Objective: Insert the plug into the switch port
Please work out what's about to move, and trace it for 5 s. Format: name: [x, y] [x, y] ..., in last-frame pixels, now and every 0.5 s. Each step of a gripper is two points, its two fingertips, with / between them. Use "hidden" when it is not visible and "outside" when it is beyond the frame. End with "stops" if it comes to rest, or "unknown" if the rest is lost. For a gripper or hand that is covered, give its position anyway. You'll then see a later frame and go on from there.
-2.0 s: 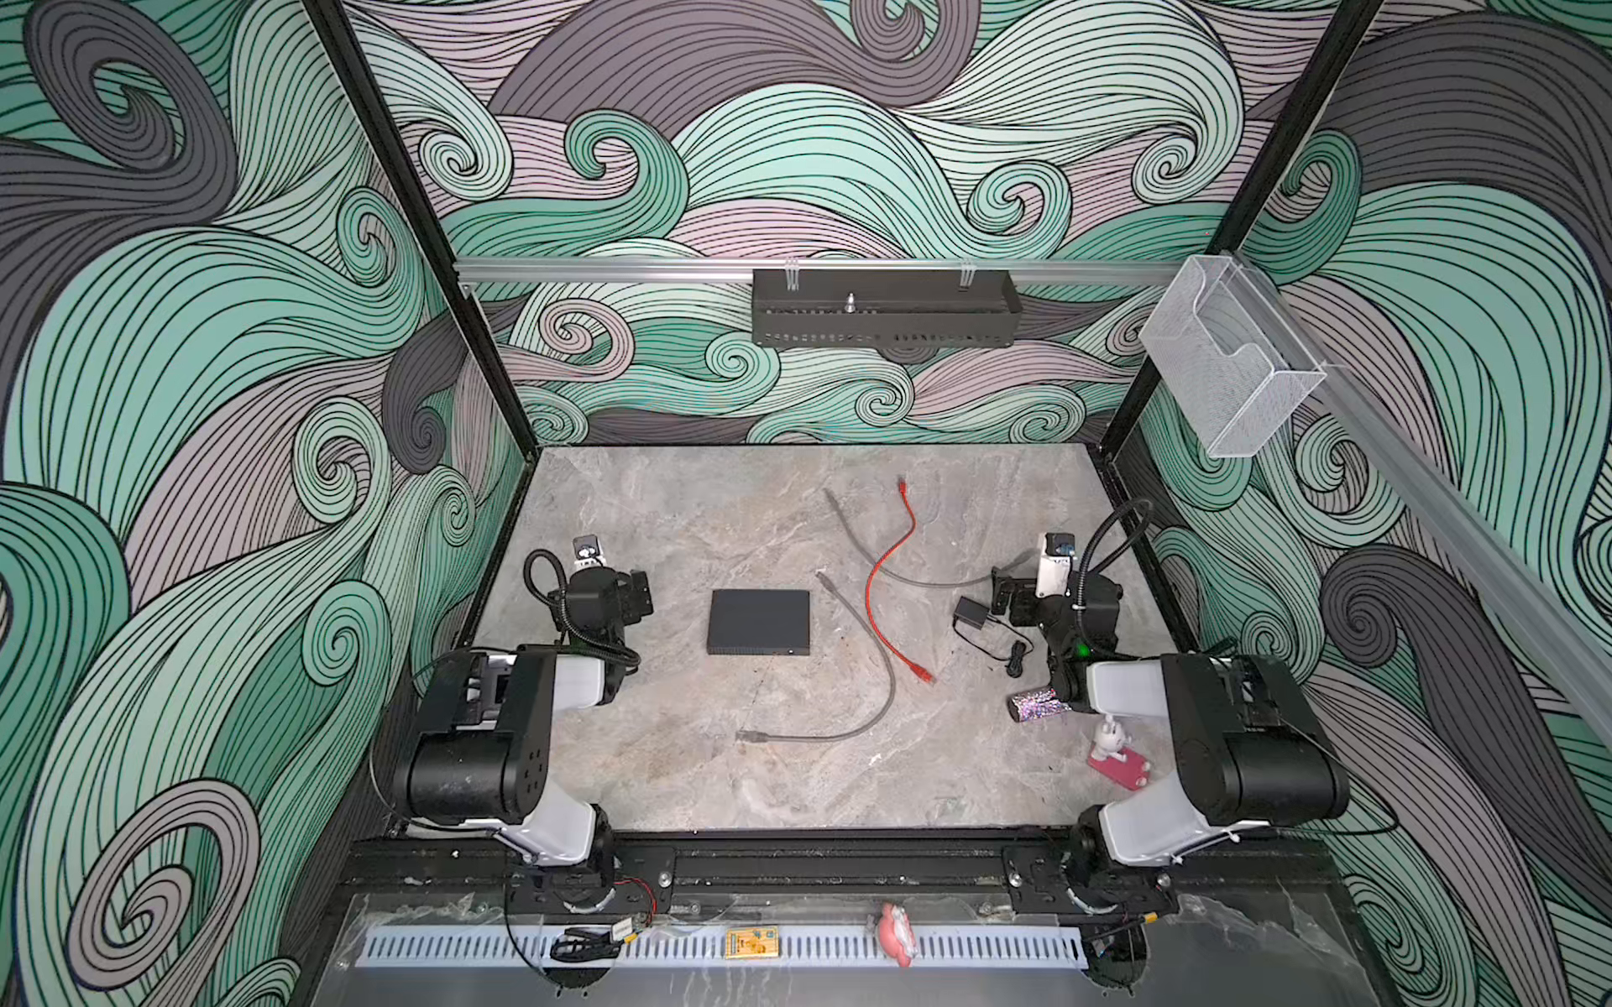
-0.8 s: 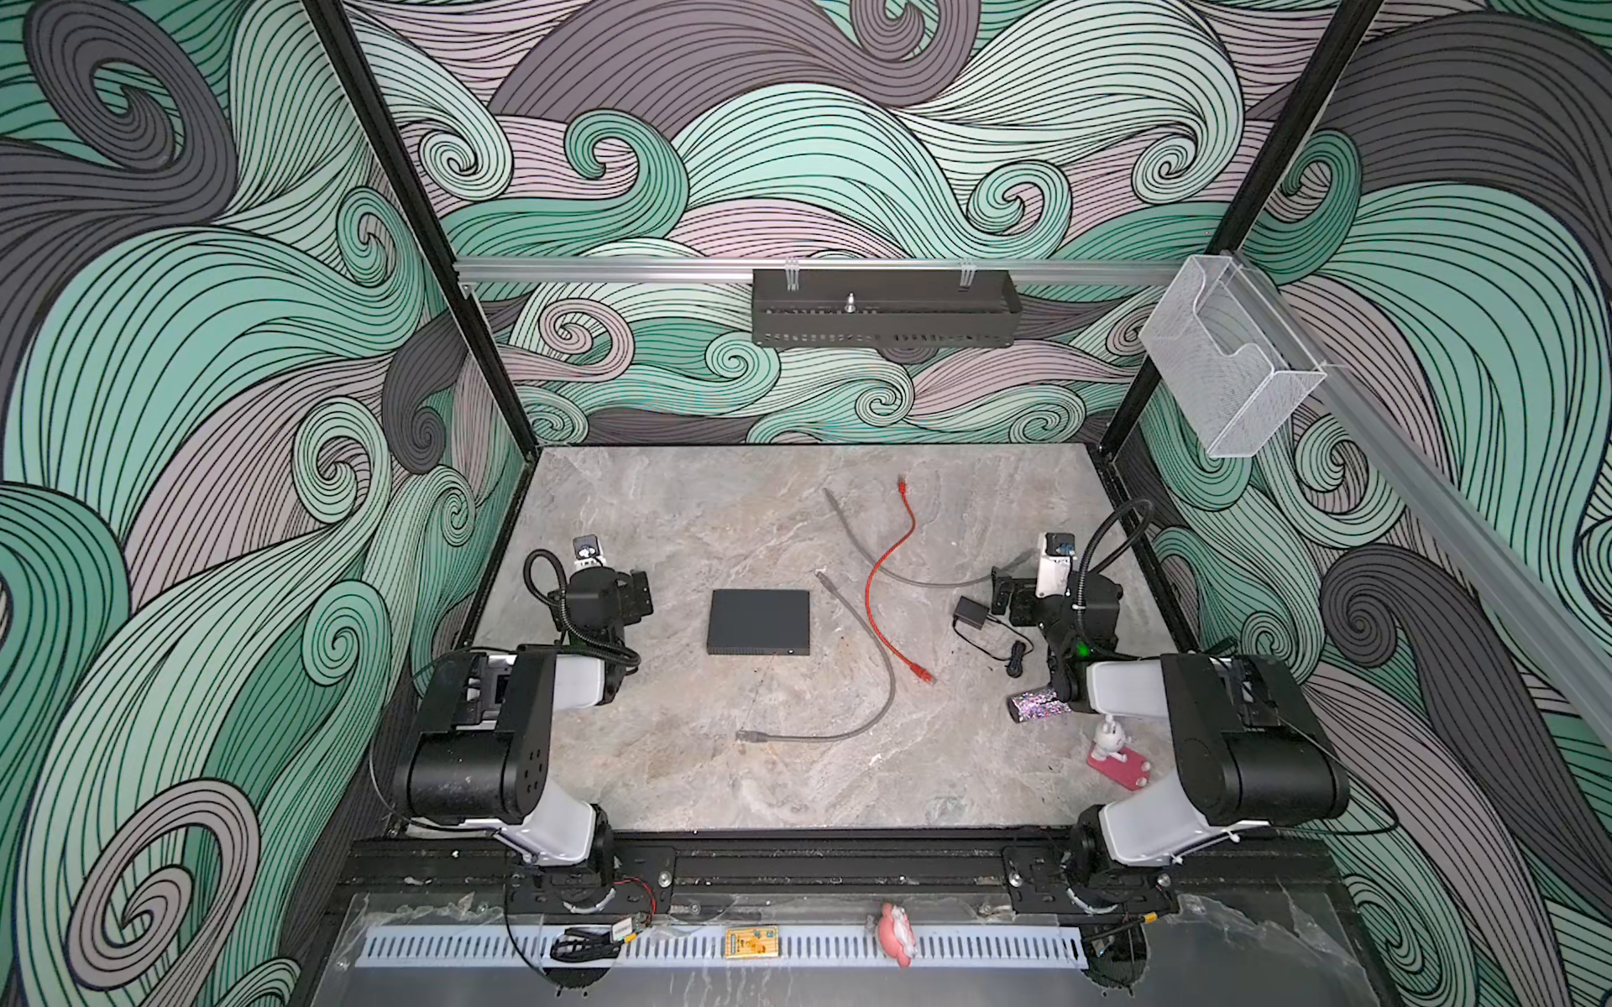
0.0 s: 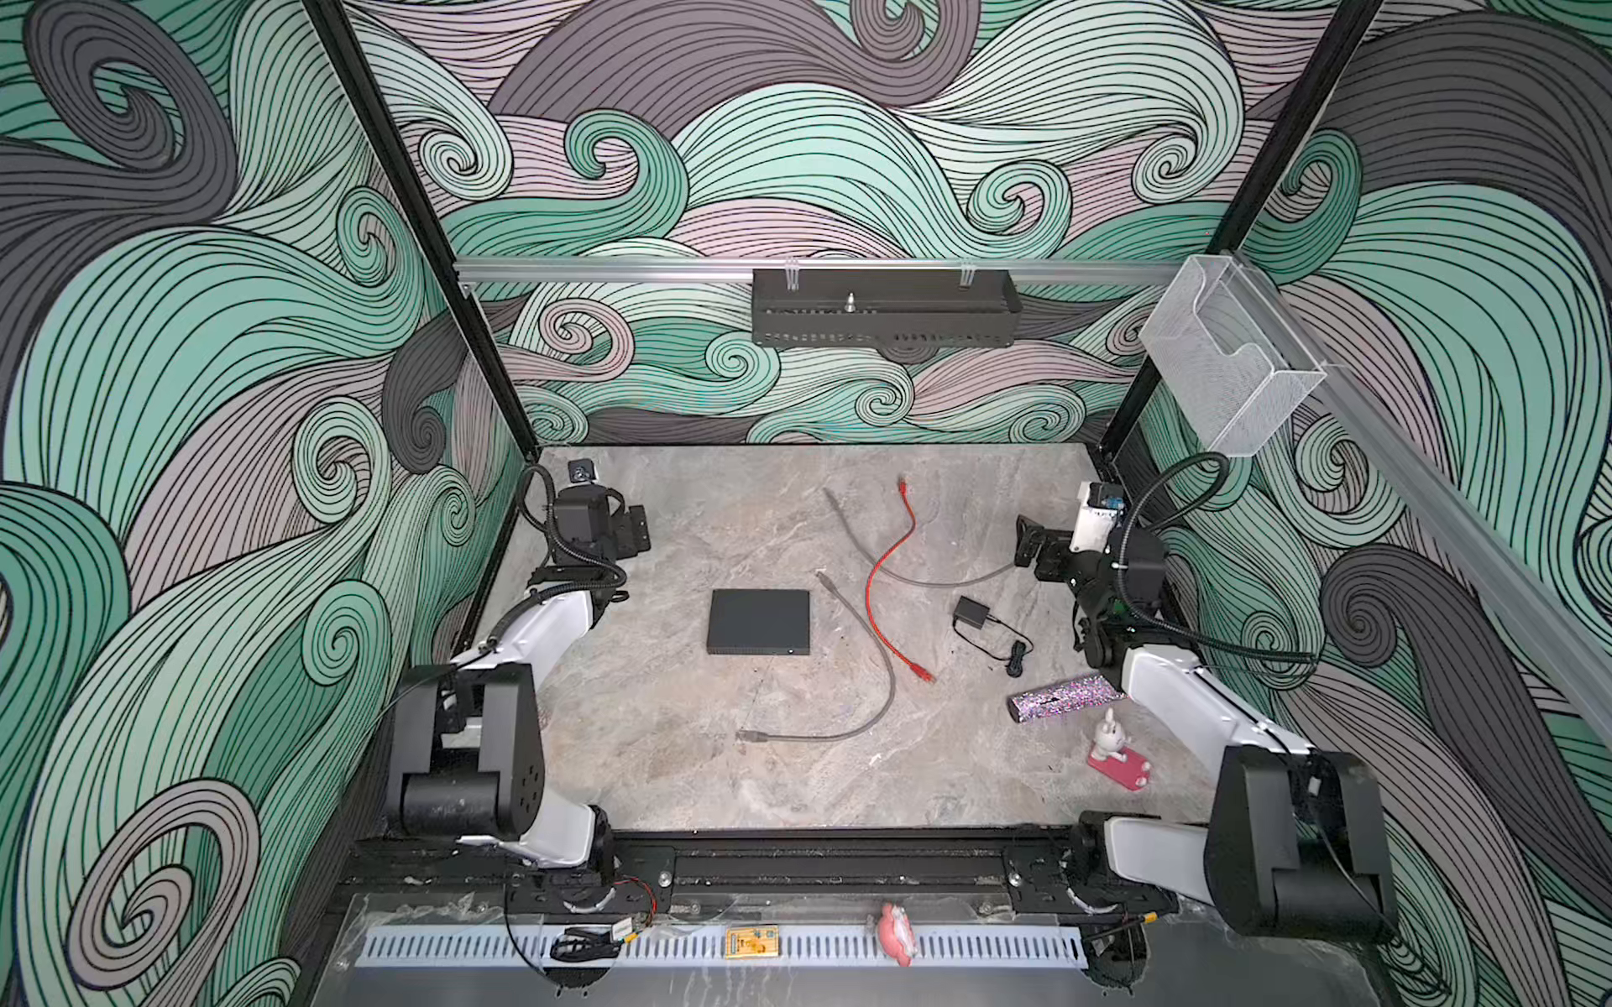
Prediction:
black power adapter with cord and plug: [987, 632] [987, 632] [987, 632] [987, 632] [988, 632] [990, 632] [995, 629] [995, 629] [954, 644] [912, 658] [877, 672]
left gripper: [647, 546]/[642, 509] [675, 551]/[662, 514] [720, 587]/[705, 554] [741, 602]/[728, 569] [741, 607]/[728, 574] [741, 607]/[728, 574] [741, 604]/[728, 571] [741, 604]/[725, 571] [761, 619]/[752, 591] [782, 633]/[779, 611] [800, 646]/[803, 629]
right gripper: [1015, 561]/[1020, 519] [965, 577]/[947, 531] [922, 622]/[902, 587] [967, 629]/[957, 604] [1006, 654]/[1001, 633] [1012, 652]/[1007, 637] [1007, 647]/[1003, 637] [1007, 650]/[1003, 639] [959, 652]/[954, 641] [910, 655]/[905, 643] [871, 657]/[866, 644]

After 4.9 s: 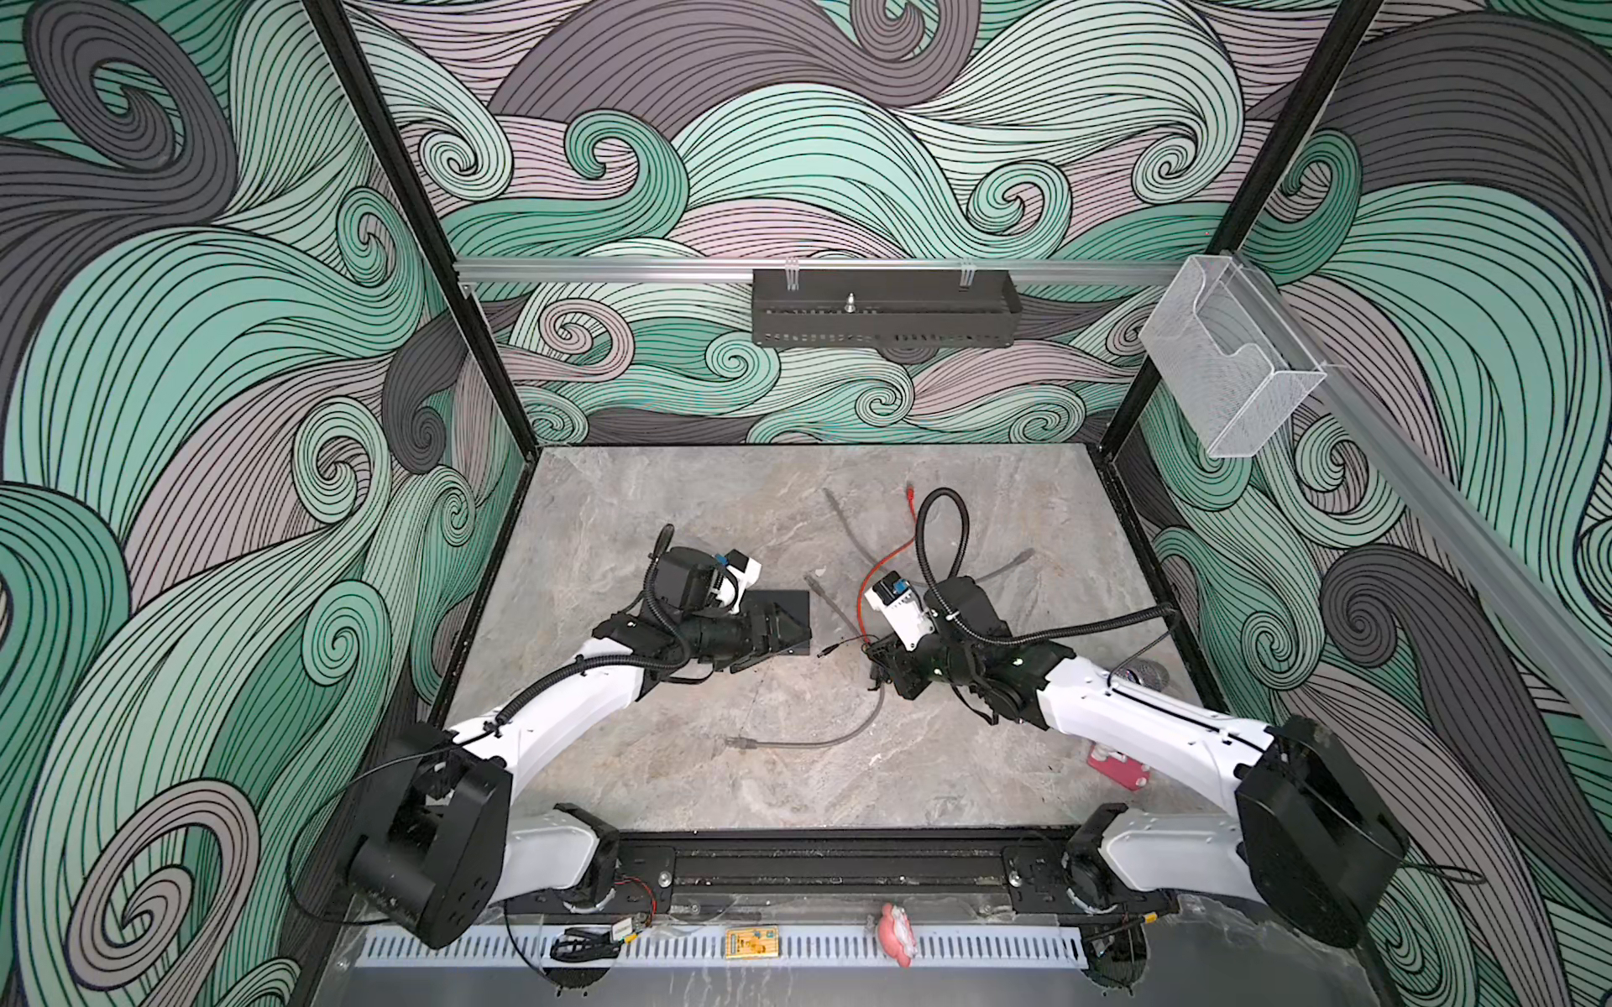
black power adapter with cord and plug: [879, 670] [866, 680] [854, 690] [851, 693] [851, 696] [851, 699] [849, 704] stops
left gripper: [798, 644]/[801, 627] [806, 654]/[809, 638] [814, 663]/[817, 650] [821, 662]/[822, 652] [821, 664]/[824, 654] [821, 673]/[824, 663] [817, 685]/[822, 673] [820, 691]/[825, 679] [817, 694]/[822, 682] [816, 695]/[821, 682] [812, 689]/[825, 668]
right gripper: [871, 657]/[866, 644] [868, 656]/[863, 643] [865, 655]/[860, 642] [860, 653]/[856, 643] [856, 659]/[853, 649] [852, 670]/[847, 658] [831, 684]/[828, 672] [832, 689]/[830, 677] stops

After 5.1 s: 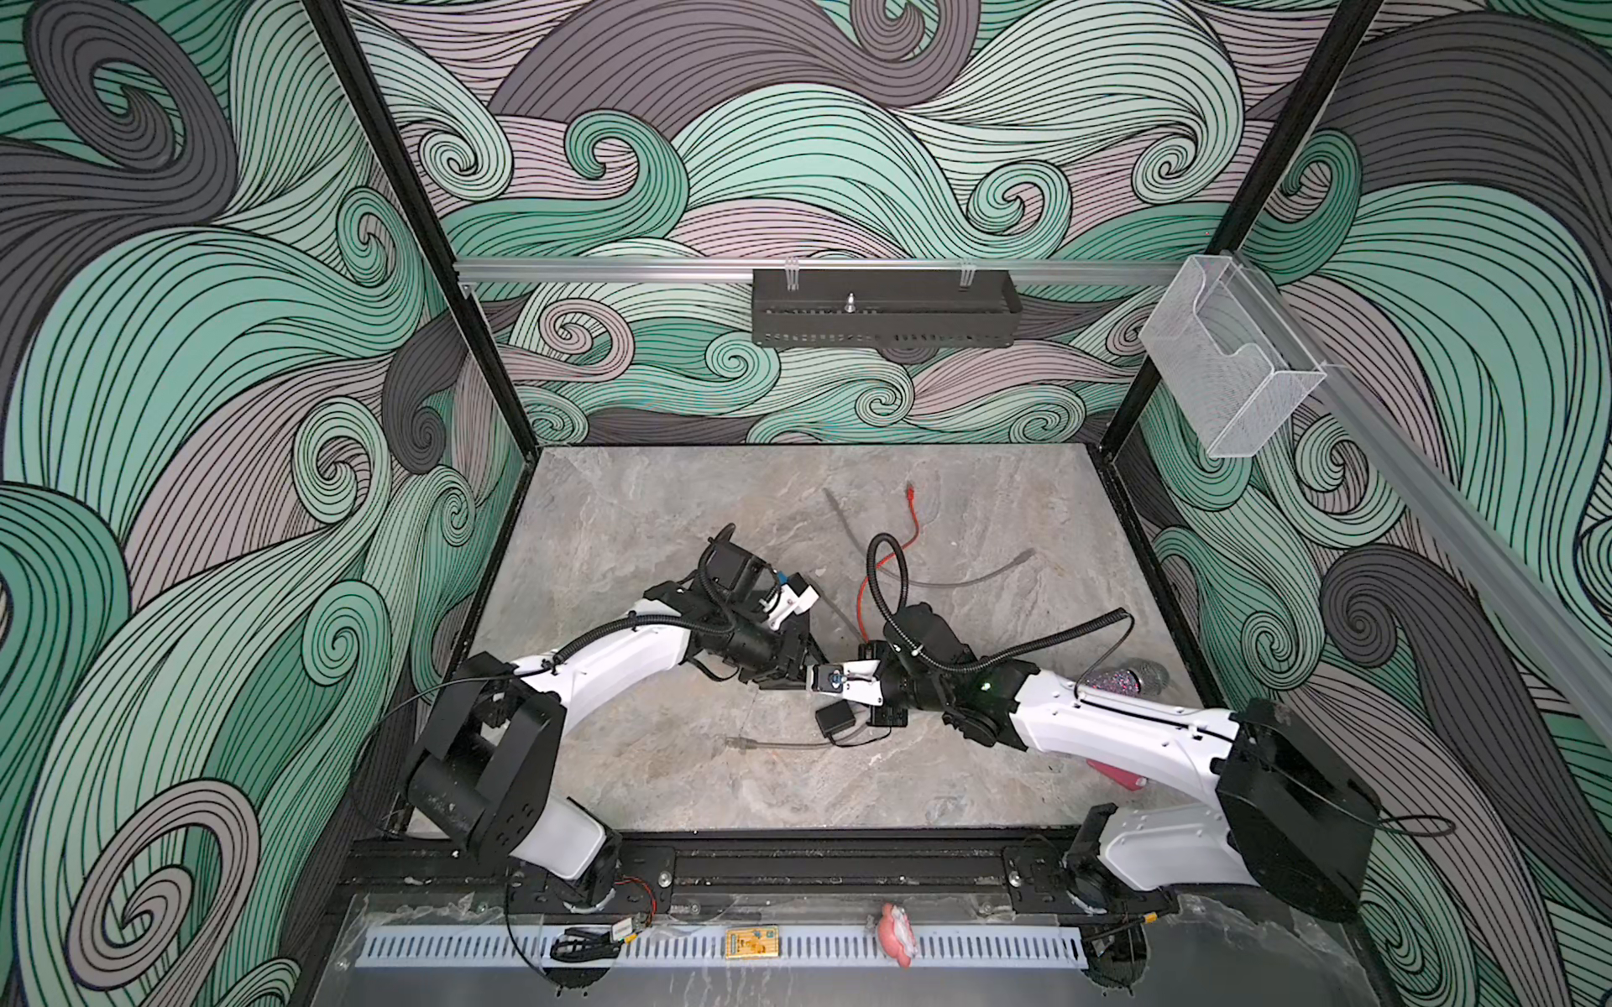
black power adapter with cord and plug: [849, 715] [847, 717] [837, 715] [823, 710] [813, 702] stops
left gripper: [811, 687]/[826, 665] [721, 664]/[745, 638] [683, 639]/[716, 615] [680, 614]/[722, 596] [674, 607]/[723, 592] [664, 614]/[718, 597] [664, 598]/[719, 582] stops
right gripper: [821, 692]/[819, 680] [816, 682]/[811, 669] [813, 675]/[808, 663] [812, 672]/[807, 661] [812, 661]/[807, 651] [822, 653]/[814, 641] [830, 666]/[820, 653] [828, 668]/[818, 656] [825, 671]/[815, 658] [820, 673]/[810, 661] [812, 675]/[802, 663]

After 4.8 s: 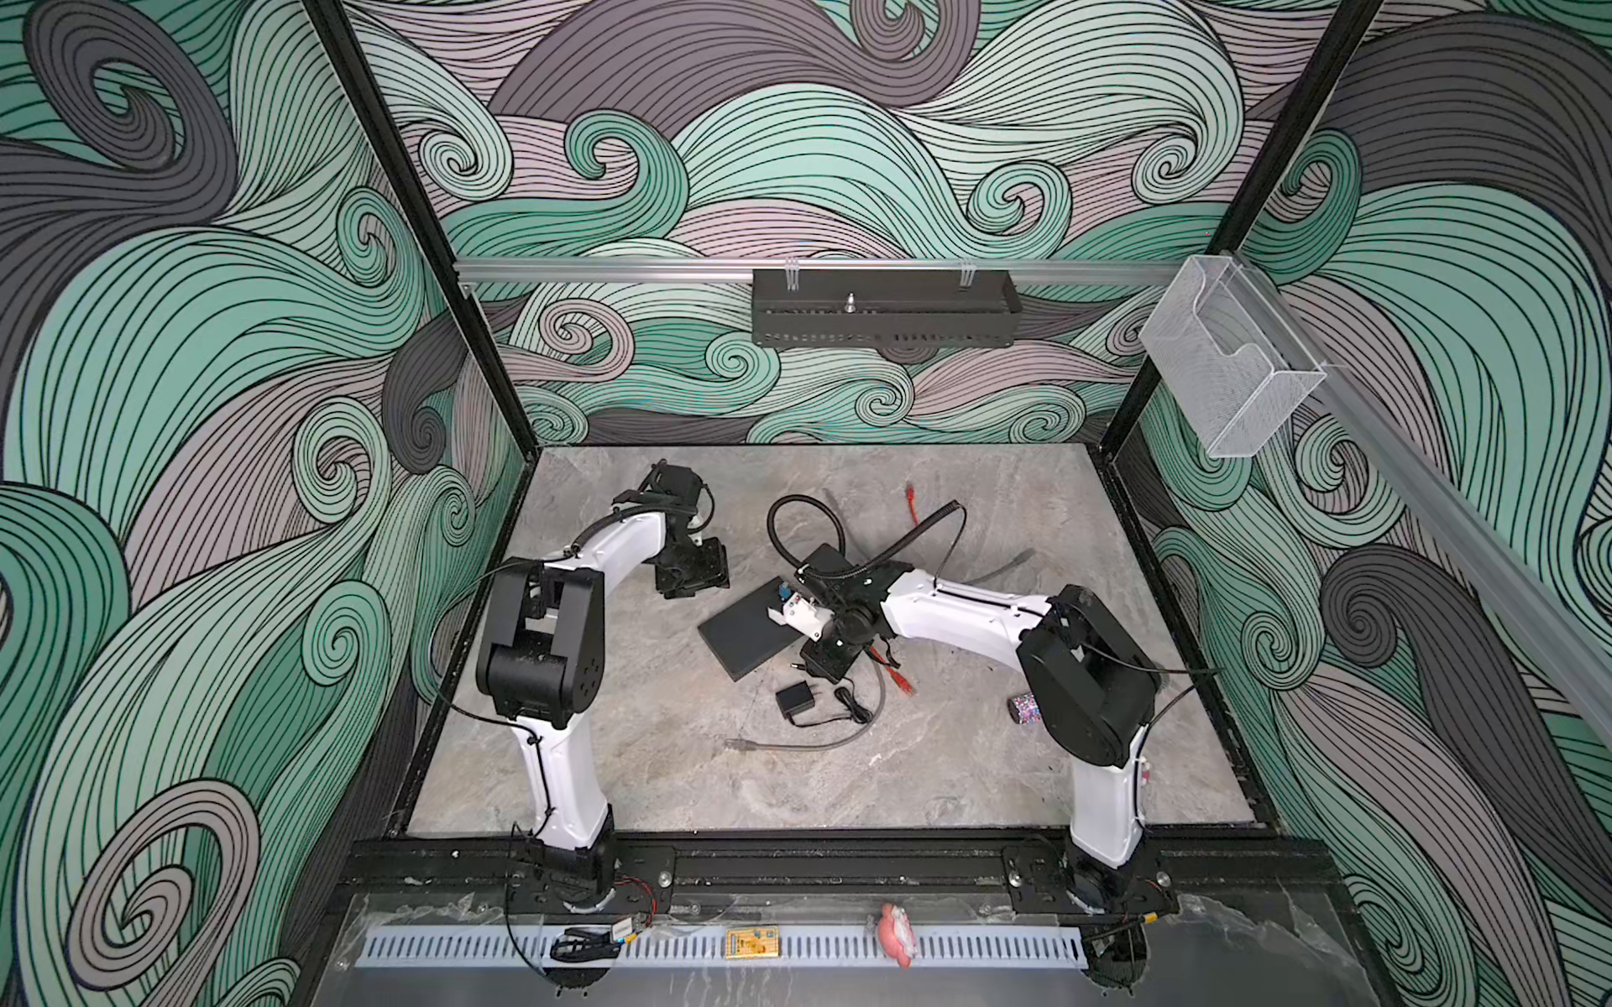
left gripper: [673, 597]/[728, 584] [673, 597]/[729, 584] [673, 597]/[731, 586] [673, 600]/[732, 590] [673, 602]/[733, 594] [678, 607]/[737, 601] [680, 609]/[740, 602] [683, 606]/[742, 599] [688, 602]/[746, 594] [699, 595]/[755, 588] [706, 592]/[763, 584]

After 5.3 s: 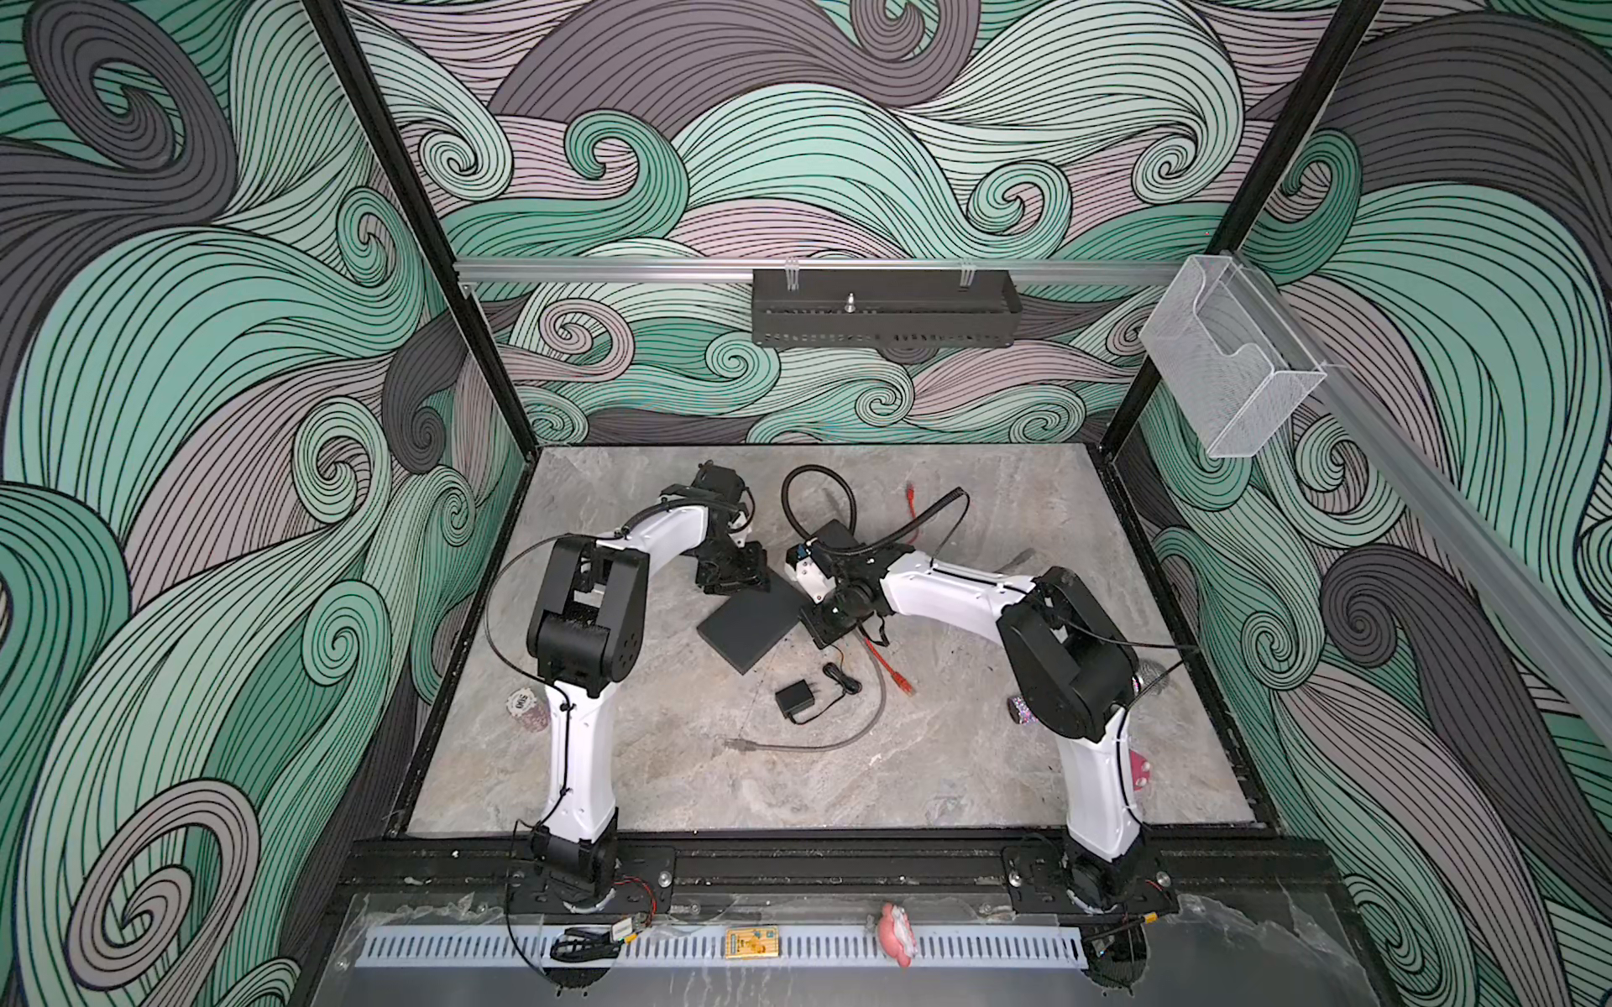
left gripper: [708, 592]/[766, 584] [710, 592]/[768, 584] [711, 591]/[769, 583] [713, 589]/[771, 582] [713, 589]/[771, 582] [713, 591]/[771, 583] [713, 594]/[771, 587] [686, 606]/[741, 596] [650, 637]/[705, 619] [652, 624]/[703, 598] [655, 632]/[707, 600]
right gripper: [821, 644]/[811, 634] [821, 642]/[811, 632] [821, 641]/[811, 631] [820, 638]/[810, 628] [819, 636]/[809, 626] [821, 634]/[810, 622] [829, 632]/[814, 617] [849, 642]/[829, 616] [861, 667]/[841, 644] [849, 669]/[831, 644] [826, 659]/[810, 635]

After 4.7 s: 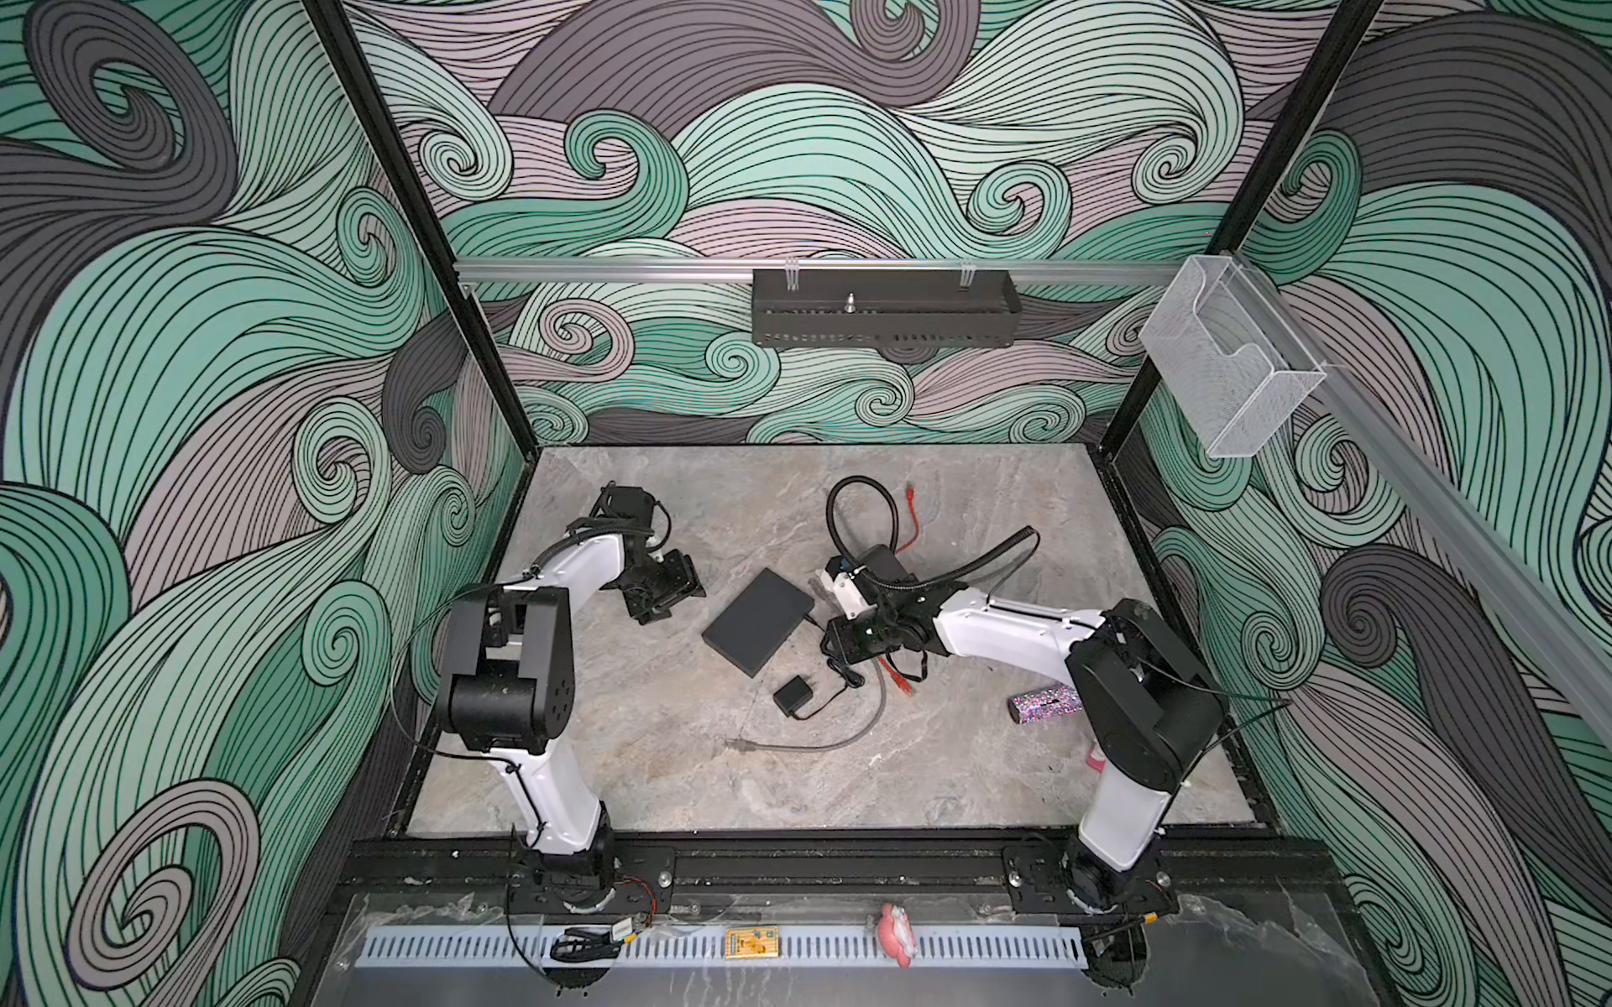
black power adapter with cord and plug: [811, 682] [811, 682] [810, 679] [807, 668] stops
left gripper: [650, 622]/[703, 592] [659, 638]/[710, 606] [667, 646]/[717, 613] [677, 652]/[720, 617] [674, 648]/[718, 614] [662, 632]/[713, 602] [670, 632]/[720, 604] [675, 642]/[723, 612] [683, 660]/[725, 624] [671, 628]/[715, 595] [659, 597]/[704, 565]
right gripper: [844, 667]/[826, 642] [815, 653]/[799, 631] [799, 638]/[784, 619] [782, 618]/[767, 601] [782, 605]/[766, 589] [793, 612]/[776, 597] [783, 617]/[766, 604] [778, 609]/[761, 599] [768, 604]/[751, 592] [773, 628]/[754, 615] [777, 653]/[758, 638]

